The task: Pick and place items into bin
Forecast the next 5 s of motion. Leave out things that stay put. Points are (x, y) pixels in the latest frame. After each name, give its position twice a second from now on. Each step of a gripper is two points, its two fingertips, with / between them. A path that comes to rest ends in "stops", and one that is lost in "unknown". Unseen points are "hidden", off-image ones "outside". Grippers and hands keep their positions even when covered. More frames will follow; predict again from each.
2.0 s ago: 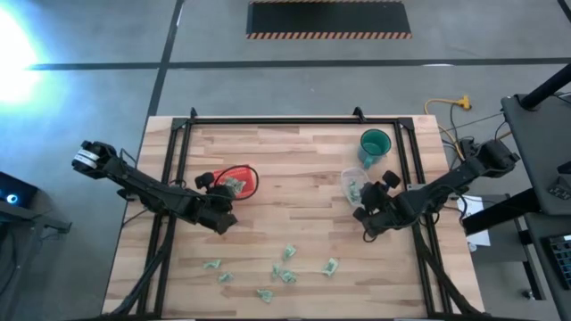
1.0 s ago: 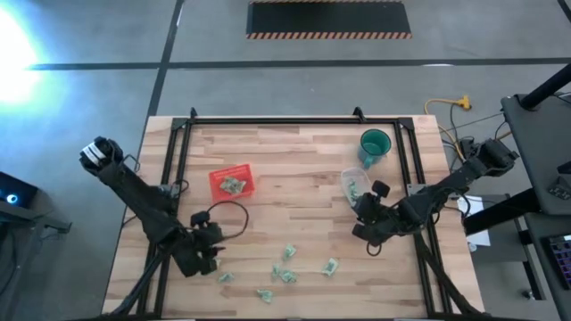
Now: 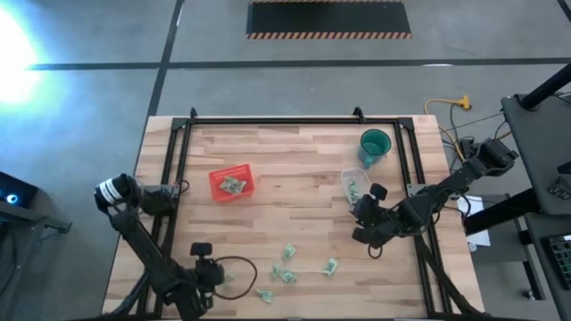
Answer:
robot's left gripper: (219, 270)/(219, 276) (214, 265)/(215, 272) (214, 264)/(214, 270) (214, 263)/(214, 268) (214, 256)/(214, 256) (229, 223)/(229, 223) (233, 186)/(233, 186) (234, 174)/(234, 174) (236, 171)/(236, 171) (235, 169)/(236, 172) (240, 177)/(241, 182)
robot's right gripper: (350, 210)/(352, 205) (350, 210)/(351, 206) (349, 210)/(351, 206) (349, 210)/(351, 207) (349, 210)/(351, 207) (350, 210)/(351, 206) (349, 210)/(351, 207) (349, 210)/(350, 207) (349, 210)/(350, 207) (349, 210)/(350, 207) (342, 217)/(343, 213)

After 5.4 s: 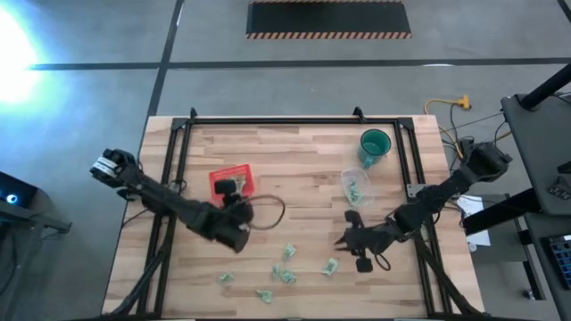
green wrapped candy: (330, 267) (330, 267) hidden hidden hidden hidden hidden hidden (335, 232) (358, 202) (357, 197)
robot's left gripper: (247, 195)/(249, 201) (247, 209)/(248, 215) stops
robot's right gripper: (335, 248)/(335, 244) (329, 272)/(327, 268) (327, 271)/(327, 267) (328, 273)/(327, 263) (328, 278)/(327, 266) (330, 276)/(329, 264) (330, 272)/(329, 266) (324, 270)/(324, 270) (336, 235)/(336, 235) (356, 206)/(356, 206) (364, 191)/(364, 191)

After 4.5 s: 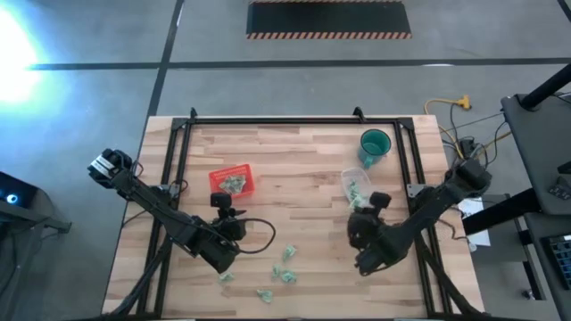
green wrapped candy: (358, 202) (357, 197) (356, 192) stops
robot's left gripper: (246, 211)/(247, 217) (246, 211)/(247, 217) (246, 211)/(247, 217) (246, 211)/(247, 217) (241, 237)/(241, 243) (226, 262)/(226, 268) (226, 272)/(226, 278) (228, 276)/(228, 283) (227, 276)/(227, 282) (227, 280)/(227, 283) (230, 274)/(230, 274)
robot's right gripper: (356, 206)/(356, 206) (364, 191)/(364, 191) (361, 186)/(361, 186) (358, 188)/(361, 184) (348, 200)/(352, 192) (346, 213)/(348, 206) (345, 215)/(347, 209) stops

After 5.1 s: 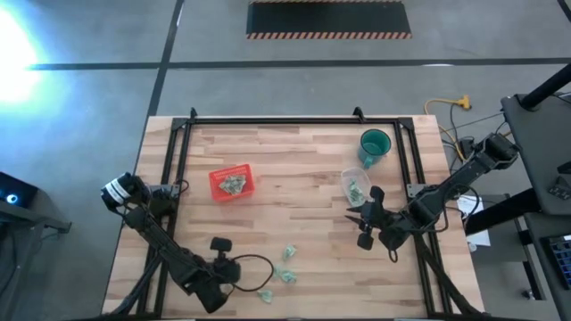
robot's left gripper: (234, 271)/(234, 271) (252, 240)/(252, 240) (250, 191)/(250, 191) (245, 175)/(245, 175) (240, 175)/(240, 176) (240, 171)/(243, 178) (253, 193)/(256, 201) (252, 217)/(254, 226) stops
robot's right gripper: (346, 215)/(347, 211) (346, 215)/(347, 211) (346, 214)/(347, 211) (347, 214)/(348, 211) (347, 214)/(348, 210) (347, 214)/(348, 211) (341, 224)/(342, 220) (321, 251)/(320, 247) (295, 261)/(293, 253) (287, 263)/(284, 255) (287, 261)/(285, 254)

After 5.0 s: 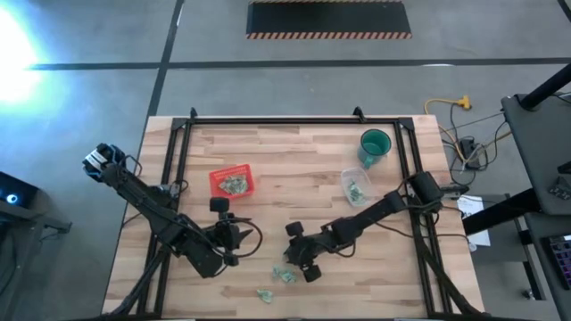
green wrapped candy: (289, 252) hidden hidden hidden hidden hidden hidden hidden (359, 190) stops
robot's right gripper: (287, 261)/(285, 254) (287, 259)/(285, 253) (287, 255)/(287, 255) (293, 244)/(293, 244) (332, 208)/(332, 208) (353, 190)/(353, 190) (355, 188)/(357, 187) (347, 195)/(352, 187) (315, 248)/(313, 238) (300, 269)/(296, 261) (294, 277)/(290, 271)

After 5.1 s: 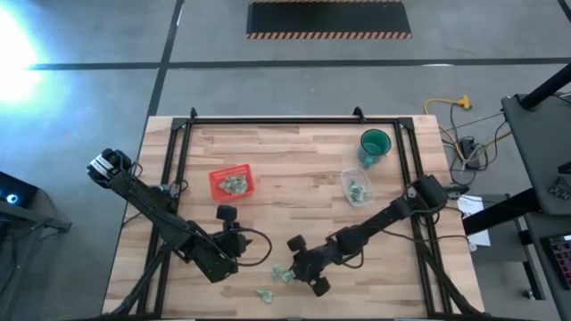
green wrapped candy: (289, 277) (289, 277) (288, 275) (291, 268) (314, 238) (347, 194) (356, 187) stops
robot's left gripper: (251, 230)/(252, 238) (252, 230)/(252, 239) (252, 231)/(252, 239) (252, 230)/(252, 239) (252, 230)/(252, 239) (252, 230)/(252, 239) (253, 229)/(253, 238) (254, 242)/(253, 251) (258, 283)/(254, 291) (263, 290)/(259, 298) (265, 290)/(261, 298)
robot's right gripper: (293, 277)/(290, 271) (292, 277)/(289, 272) (290, 276)/(287, 270) (291, 269)/(291, 269) (313, 233)/(313, 233) (346, 199)/(346, 199) (357, 190)/(359, 187) (347, 200)/(352, 191) (344, 207)/(347, 198) stops

